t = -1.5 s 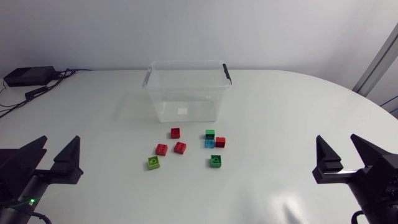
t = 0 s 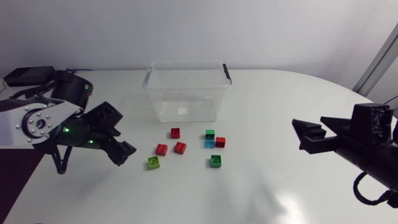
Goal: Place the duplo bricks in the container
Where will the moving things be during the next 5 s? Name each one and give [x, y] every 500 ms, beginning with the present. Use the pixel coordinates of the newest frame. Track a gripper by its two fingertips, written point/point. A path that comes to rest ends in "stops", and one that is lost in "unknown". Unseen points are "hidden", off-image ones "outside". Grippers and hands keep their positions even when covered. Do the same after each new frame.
lime green duplo brick: [154, 162] [154, 162] [153, 163] [153, 152] [155, 90] [165, 58] [186, 106] stops
red duplo brick: [220, 142] [220, 142] [220, 142] [220, 142] [220, 142] [226, 142] [228, 96] [211, 73] [207, 94] [213, 110] [213, 110]
robot's left gripper: [121, 139]/[136, 156] [146, 158]/[151, 181] [155, 166]/[157, 179] [151, 160]/[152, 169] [157, 95]/[159, 103] [164, 63]/[169, 68] [147, 63]/[164, 75] [146, 118]/[160, 137] [149, 136]/[165, 151] [151, 146]/[167, 157] [162, 155]/[168, 160]
robot's right gripper: [291, 122]/[320, 120] [278, 139]/[302, 135] [250, 152]/[268, 137] [226, 147]/[238, 133] [216, 144]/[222, 135] [225, 147]/[228, 143] [227, 102]/[231, 97] [207, 71]/[212, 68] [202, 77]/[214, 70] [217, 96]/[235, 82] [216, 158]/[226, 137]

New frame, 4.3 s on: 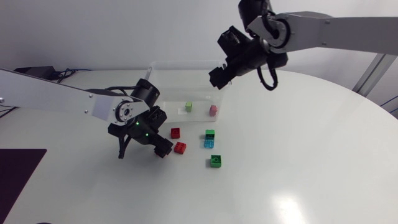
lime green duplo brick: [188, 106] [188, 106] [188, 106] [188, 106] [188, 106] [188, 106] [188, 106] hidden hidden [177, 105] [177, 105]
red duplo brick: [162, 149] [161, 150] [165, 136] [168, 122] [172, 108] [177, 107] hidden hidden hidden [167, 106] [167, 106]
dark green duplo brick: [216, 161] [216, 161] [219, 146] [223, 132] [226, 117] [217, 71] [205, 73] [192, 105] [187, 106] stops
red duplo brick: [180, 147] [180, 147] [180, 147] [180, 147] [180, 147] [180, 147] [180, 148] [181, 148] hidden [169, 71] [171, 57]
robot's left gripper: [150, 142]/[167, 155] [160, 150]/[167, 155] [155, 129]/[162, 134] [156, 70]/[163, 74] [152, 76]/[171, 83] [159, 116]/[178, 129] [169, 141]/[187, 156] [173, 151]/[186, 162] [174, 150]/[181, 155] [162, 79]/[169, 84] [163, 64]/[170, 68]
robot's right gripper: [210, 83]/[226, 72] [218, 153]/[231, 134] [215, 171]/[223, 151] [216, 167]/[219, 159] [225, 125]/[230, 118] [214, 77]/[220, 71] [208, 70]/[214, 66] [211, 82]/[229, 70] [217, 139]/[232, 120] [205, 149]/[218, 133] [206, 154]/[218, 138]

